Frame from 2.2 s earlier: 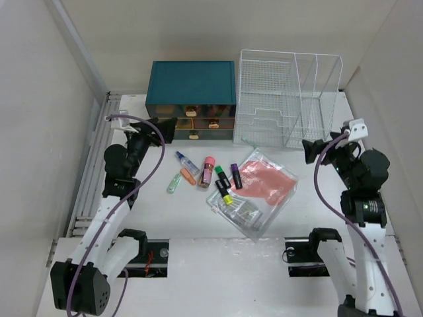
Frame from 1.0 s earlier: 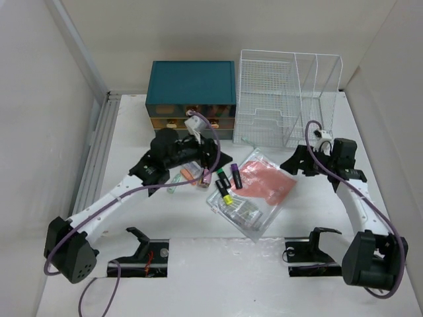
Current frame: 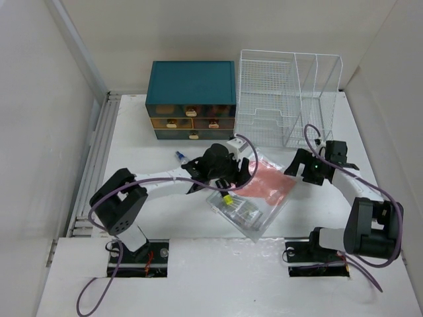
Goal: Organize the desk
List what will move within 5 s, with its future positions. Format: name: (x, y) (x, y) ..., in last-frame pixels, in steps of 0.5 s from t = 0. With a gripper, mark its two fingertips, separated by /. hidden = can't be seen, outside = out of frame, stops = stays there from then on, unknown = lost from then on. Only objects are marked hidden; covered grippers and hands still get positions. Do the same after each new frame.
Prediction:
clear document pouch with red booklet: (252, 193) (252, 194) (251, 195) (250, 195) (241, 196) (240, 196) (252, 180) (265, 162) (277, 137) (303, 98) (348, 55)
yellow highlighter: (224, 192) (223, 192) (222, 193) (221, 193) (216, 190) (215, 190) (210, 198) (205, 205) stops
purple highlighter: (236, 176) (235, 176) (235, 176) (234, 176) hidden hidden hidden (213, 192) stops
green highlighter: (223, 177) hidden hidden hidden hidden hidden hidden hidden (217, 166) stops
robot's left gripper: (240, 170)/(251, 177) (248, 174)/(256, 180) (252, 177)/(255, 179) (256, 178)/(257, 178) (261, 176)/(262, 177) (264, 177)/(265, 177) (262, 174)/(266, 178) (251, 173)/(257, 178) (221, 145)/(230, 151) (187, 140)/(197, 145) (183, 146)/(194, 151)
robot's right gripper: (285, 172)/(301, 179) (282, 175)/(298, 181) (278, 176)/(293, 181) (279, 177)/(290, 181) (275, 180)/(280, 182) (276, 178)/(276, 178) (282, 164)/(282, 164) (295, 156)/(295, 156) (305, 133)/(305, 133) (343, 95)/(343, 95) (400, 62)/(400, 62)

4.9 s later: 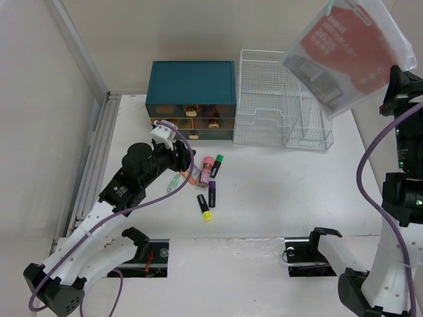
clear document pouch with red booklet: (349, 54) (346, 61) (340, 67) (323, 73) (310, 77) (310, 78) (307, 83) (305, 89) stops
robot's left gripper: (183, 146)/(194, 150) (184, 148)/(195, 153) (184, 148)/(194, 153) (183, 147)/(194, 152) (182, 148)/(193, 152) (183, 148)/(193, 152) (183, 148)/(194, 152) (183, 148)/(194, 152) (180, 146)/(195, 153) (171, 129)/(194, 131) (179, 133)/(192, 132)
robot's right gripper: (398, 63)/(398, 63) (388, 65)/(388, 65) (373, 73)/(373, 73) (342, 74)/(342, 74) (317, 78)/(317, 78) (319, 75)/(319, 75) (319, 72)/(319, 72) (306, 88)/(311, 87) (304, 84)/(331, 80) (294, 105)/(308, 96) (270, 140)/(285, 128)

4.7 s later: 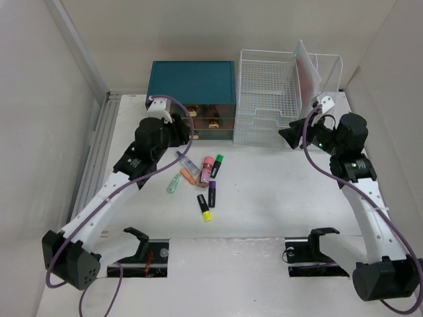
wide transparent drawer: (191, 110) (191, 110) (191, 110) (191, 110) (191, 110) (190, 114) (190, 120) stops
robot's left gripper: (178, 128)/(188, 127) (179, 129)/(195, 128) (184, 120)/(199, 119) (184, 114)/(198, 113) (187, 113)/(197, 112) (187, 117)/(196, 116) (185, 131)/(195, 130) (180, 140)/(205, 138) (161, 140)/(187, 143) (138, 147)/(166, 148) (137, 147)/(165, 148)
robot's right gripper: (279, 130)/(288, 123) (268, 144)/(283, 133) (270, 143)/(285, 132) (271, 143)/(286, 132) (273, 142)/(288, 132) (273, 142)/(288, 132) (273, 142)/(288, 131) (273, 143)/(288, 132) (252, 174)/(258, 151) (230, 165)/(227, 143) (214, 184)/(206, 170)

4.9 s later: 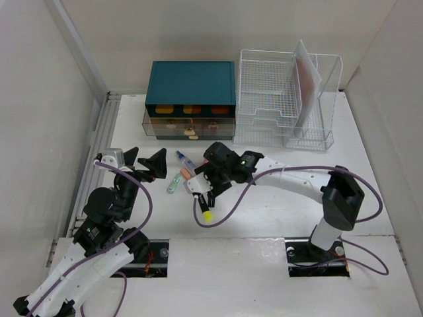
green highlighter: hidden hidden (217, 166) hidden hidden hidden hidden hidden (230, 174) stops
robot's right gripper: (215, 184)/(208, 170) (212, 182)/(204, 170) (207, 181)/(199, 169) (202, 185)/(193, 173) (202, 186)/(193, 175) (202, 185)/(195, 174) (208, 190)/(201, 178) (187, 172)/(182, 157) (181, 138)/(183, 122) (192, 117)/(196, 103) (195, 114)/(202, 98)

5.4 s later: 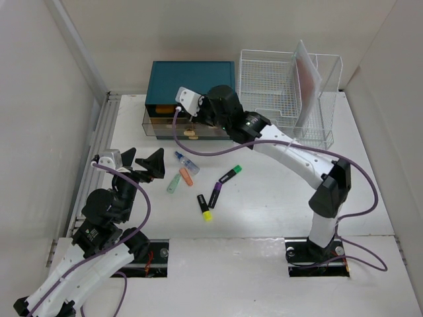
wide transparent drawer: (190, 121) (190, 121) (190, 118) (191, 113) stops
robot's left gripper: (135, 147)/(162, 148) (135, 147)/(162, 148) (135, 147)/(162, 148) (135, 147)/(162, 148) (135, 147)/(162, 148) (155, 145)/(176, 143) (165, 137)/(179, 133) (165, 127)/(179, 124) (164, 131)/(177, 128) (164, 127)/(177, 125) (164, 126)/(176, 123)
robot's right gripper: (197, 110)/(200, 103) (195, 131)/(195, 131) (200, 129)/(200, 129) (206, 117)/(206, 117) (206, 116)/(206, 116) (216, 123)/(228, 99) (260, 103)/(278, 88) (266, 106)/(282, 92) (264, 111)/(279, 98) stops

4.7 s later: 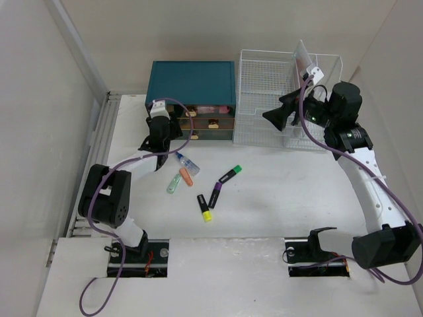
robot's left gripper: (164, 126)/(176, 123) (164, 126)/(176, 124) (167, 125)/(175, 124) (166, 132)/(174, 130) (165, 141)/(174, 138) (160, 145)/(182, 138) (142, 137)/(165, 134) (129, 143)/(152, 139) stops
robot's right gripper: (263, 112)/(278, 98) (263, 114)/(278, 100) (263, 115)/(277, 101) (262, 116)/(277, 102) (262, 118)/(276, 103) (259, 126)/(270, 109) (218, 162)/(221, 150) (193, 171)/(199, 163) (188, 170)/(195, 164) (190, 169)/(197, 163) (191, 170)/(196, 166)

